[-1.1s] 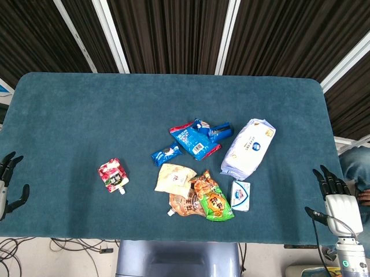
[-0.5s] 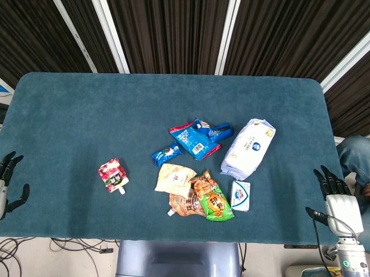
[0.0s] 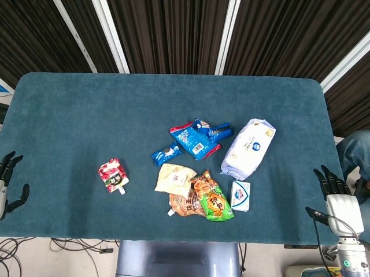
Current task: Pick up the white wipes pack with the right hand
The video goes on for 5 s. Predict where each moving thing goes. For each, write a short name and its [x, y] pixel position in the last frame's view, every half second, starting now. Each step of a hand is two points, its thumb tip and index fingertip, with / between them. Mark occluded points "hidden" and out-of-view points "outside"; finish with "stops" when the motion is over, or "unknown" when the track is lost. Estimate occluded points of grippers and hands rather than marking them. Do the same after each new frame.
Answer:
white wipes pack: [249, 149] [249, 149] [249, 149] [249, 149] [249, 149] [249, 149] [249, 150] [248, 150] [240, 149] [239, 143] [242, 139]
right robot hand: [306, 208]/[314, 169] [299, 194]/[299, 153] [284, 174]/[273, 137] [264, 170]/[249, 137] [249, 171]/[233, 140] [244, 171]/[228, 142] [242, 173]/[229, 146] [241, 172]/[231, 147] [240, 164]/[229, 138] [247, 158]/[240, 126] [250, 158]/[254, 122]

